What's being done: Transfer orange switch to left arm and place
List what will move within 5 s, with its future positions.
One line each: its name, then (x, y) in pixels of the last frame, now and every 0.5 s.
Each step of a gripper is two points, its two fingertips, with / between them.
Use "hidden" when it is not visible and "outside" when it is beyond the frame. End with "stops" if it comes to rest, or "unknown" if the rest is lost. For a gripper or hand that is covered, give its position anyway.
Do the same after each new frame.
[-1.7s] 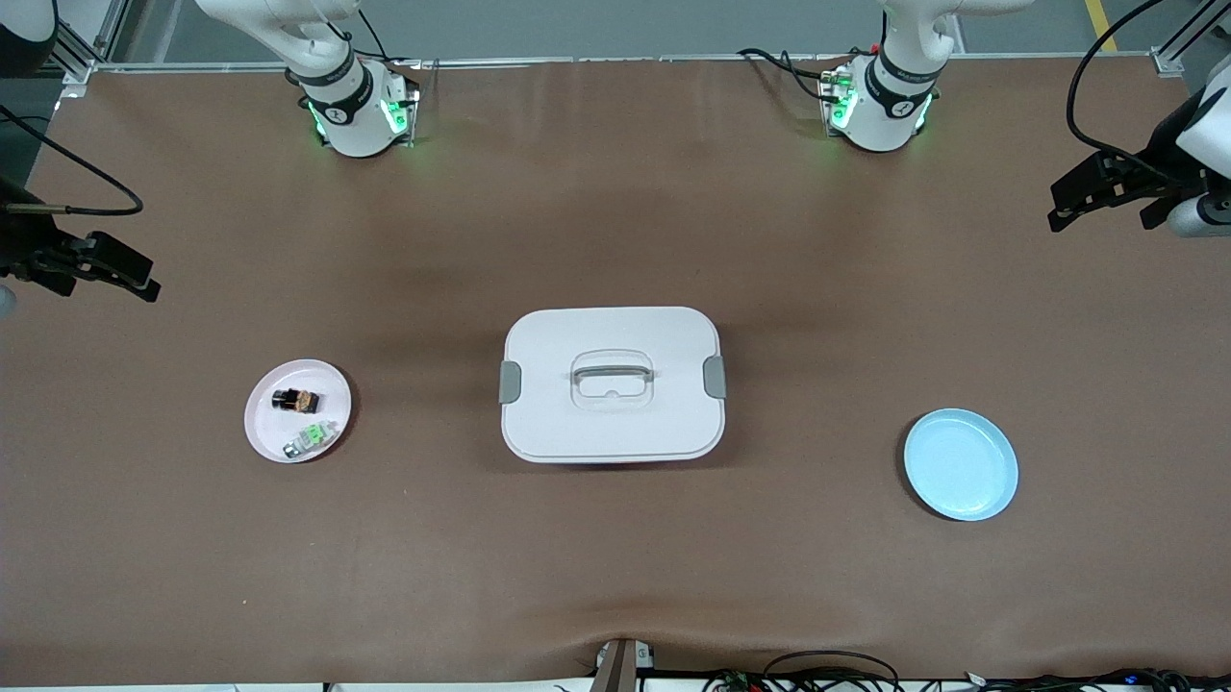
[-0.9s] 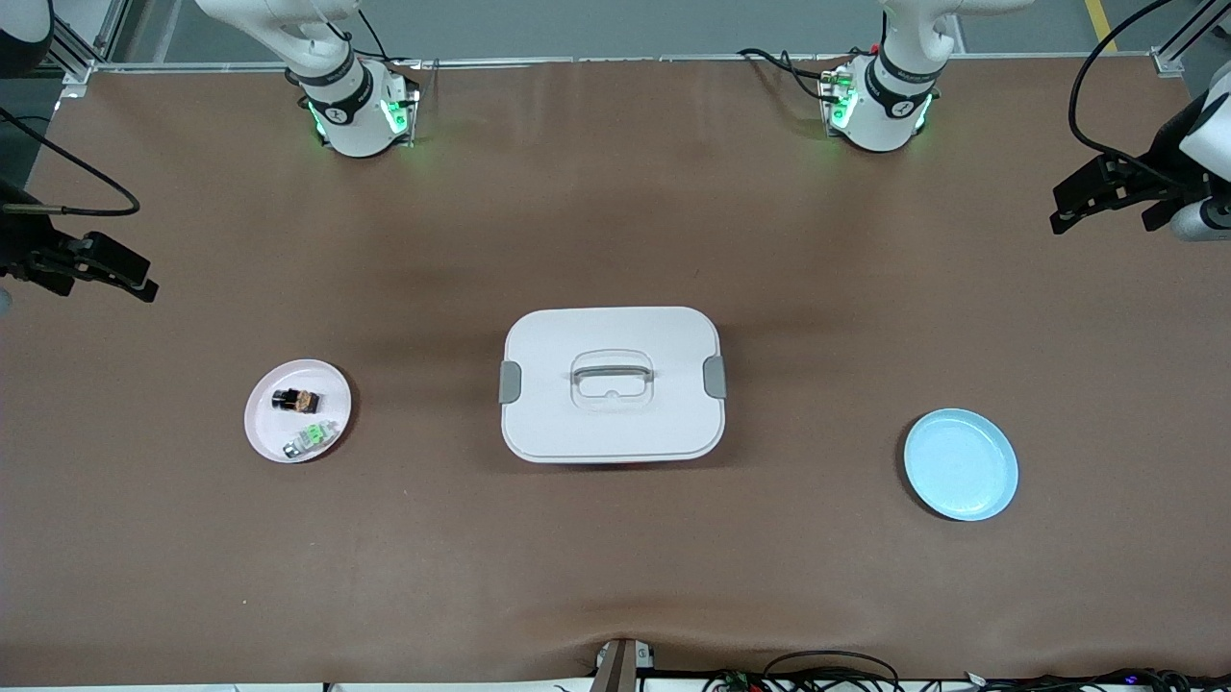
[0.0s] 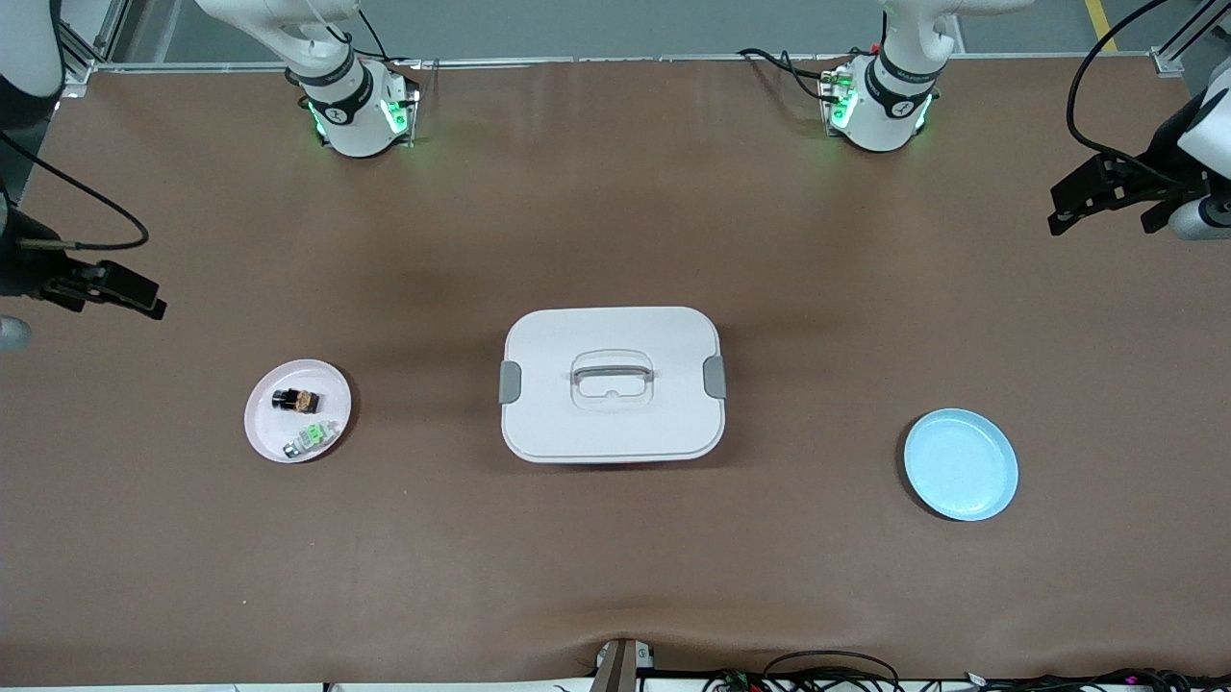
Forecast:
robot's left gripper: (1055, 228)/(1140, 226) (1048, 233)/(1133, 233) (1050, 233)/(1136, 232) (1059, 229)/(1146, 228) (1064, 212)/(1149, 209) (1071, 216)/(1156, 212) (1065, 213)/(1150, 210) (1032, 211)/(1118, 211) stops
robot's right gripper: (87, 306)/(160, 313) (118, 330)/(188, 337) (132, 353)/(198, 361) (181, 379)/(239, 387) (219, 387)/(271, 396) (240, 400)/(290, 408) (256, 396)/(303, 404) (263, 397)/(310, 404) (268, 397)/(315, 405) stops

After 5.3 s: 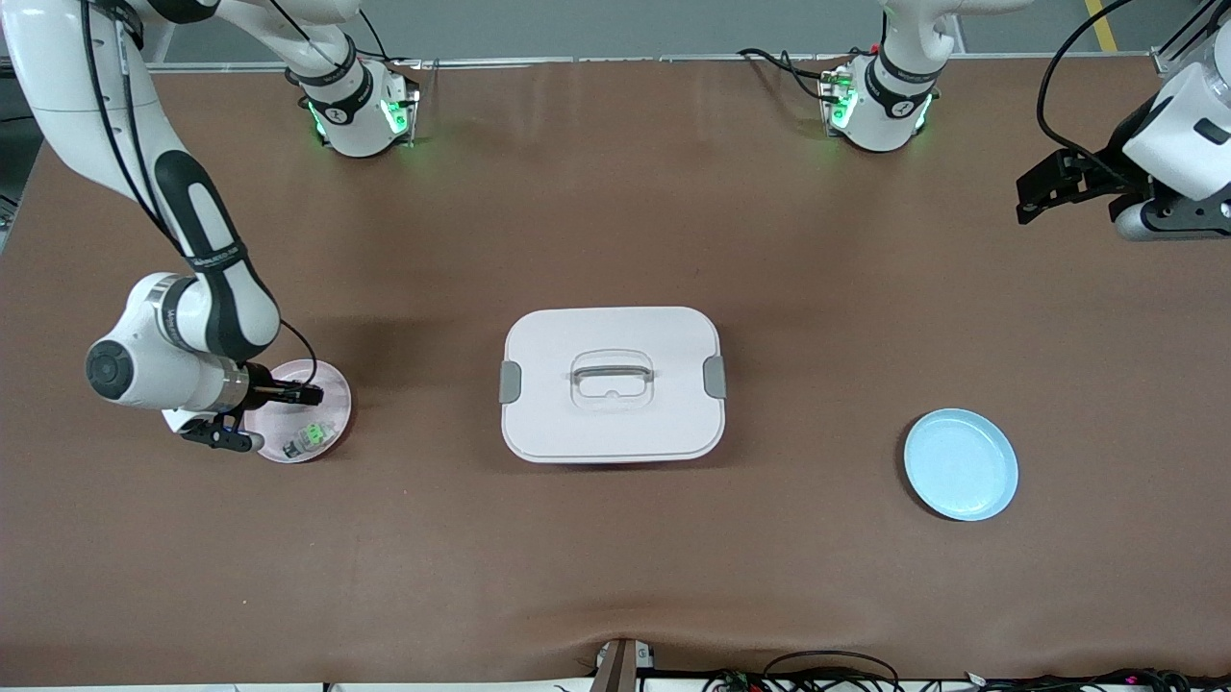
black and orange switch: (300, 396) (310, 390) (367, 375) (429, 350) (498, 331) (544, 328) (600, 331) (637, 323) (676, 323) (687, 321) (693, 321)
robot's left gripper: (1023, 216)/(1107, 215) (1023, 216)/(1107, 215) (1020, 217)/(1105, 216) (1009, 216)/(1091, 217) (981, 225)/(1059, 229) (931, 213)/(1005, 225) (854, 239)/(917, 260) (755, 291)/(816, 308) (718, 296)/(776, 313) (691, 308)/(743, 322) (675, 309)/(712, 319)
robot's right gripper: (284, 389)/(316, 396) (296, 377)/(325, 392) (358, 357)/(384, 383) (425, 325)/(449, 361) (491, 298)/(511, 340) (541, 298)/(555, 344) (606, 300)/(613, 349) (644, 287)/(648, 340) (683, 289)/(685, 341) (690, 290)/(691, 344) (701, 286)/(701, 340)

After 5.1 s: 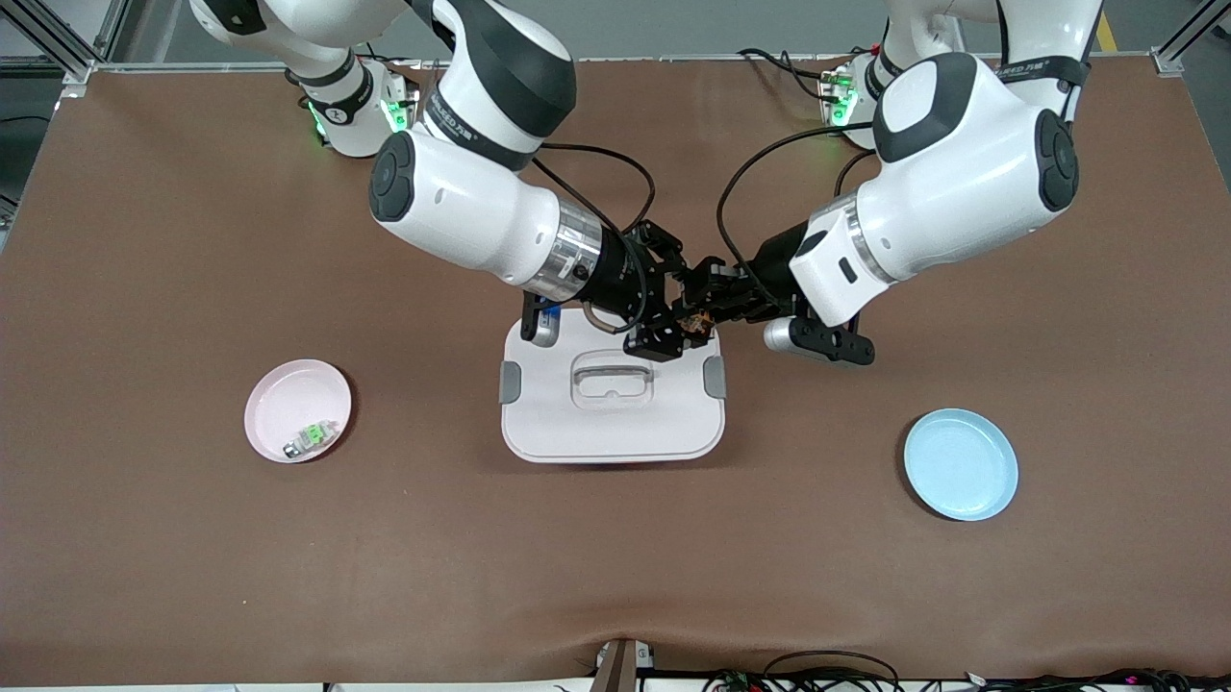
black and orange switch: (694, 321) (699, 322) (728, 333) (804, 352) (869, 372) (899, 394) (930, 415) (960, 437) (970, 448) (965, 452) (959, 457)
robot's left gripper: (675, 310)/(703, 318) (678, 311)/(699, 317) (704, 322)/(725, 326) (781, 337)/(803, 339) (887, 366)/(908, 369) (937, 385)/(958, 393) (964, 407)/(981, 421) (974, 429)/(988, 446) (969, 440)/(981, 459) (966, 447)/(974, 466) (962, 449)/(966, 469)
robot's right gripper: (702, 286)/(702, 340) (704, 286)/(704, 341) (707, 282)/(706, 353) (702, 287)/(700, 360) (697, 293)/(697, 366) (653, 295)/(687, 346) (653, 295)/(687, 346) (645, 297)/(684, 342) stops

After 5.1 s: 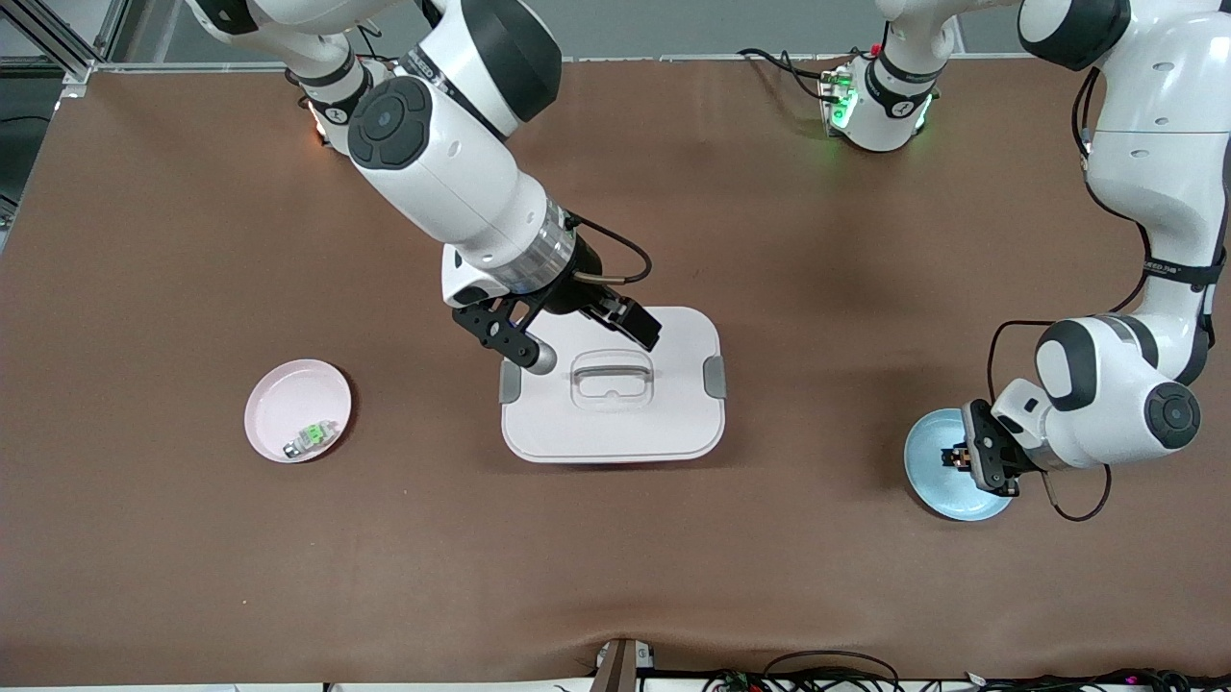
robot's left gripper: (960, 449)/(964, 468) (956, 446)/(961, 474) (962, 436)/(975, 489) (980, 413)/(1012, 467) (998, 408)/(1050, 453) (1005, 378)/(1072, 410) (996, 338)/(1071, 348) (1011, 304)/(1090, 302) (1019, 293)/(1100, 290) (1038, 293)/(1122, 290) (1038, 271)/(1126, 277)
robot's right gripper: (609, 309)/(660, 343) (596, 315)/(651, 344) (632, 274)/(694, 290) (598, 292)/(664, 296) (445, 341)/(515, 313) (296, 384)/(368, 345) (194, 384)/(276, 354) (130, 366)/(219, 356) (105, 371)/(187, 361) (111, 369)/(192, 362) (108, 374)/(188, 374)

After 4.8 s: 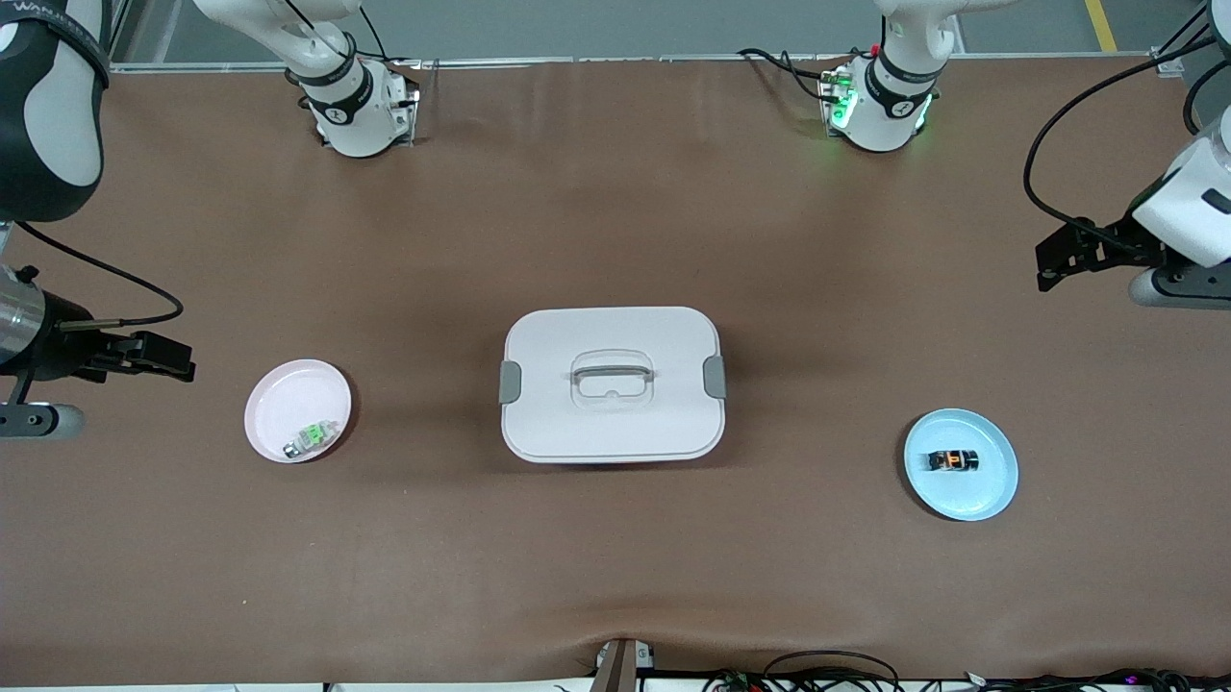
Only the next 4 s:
robot's left gripper: (1044, 284)/(1131, 289) (1033, 248)/(1118, 252) (1024, 213)/(1108, 218) (1030, 195)/(1116, 200) (1028, 197)/(1113, 201) (1040, 202)/(1126, 205) (1049, 205)/(1134, 207) (1054, 207)/(1138, 206) (1043, 211)/(1125, 207)
robot's right gripper: (108, 374)/(189, 373) (110, 377)/(190, 378) (47, 324)/(132, 329) (37, 301)/(124, 306) (56, 291)/(140, 299) (66, 275)/(146, 284) (72, 261)/(148, 270) (63, 251)/(141, 259) (58, 245)/(137, 252)

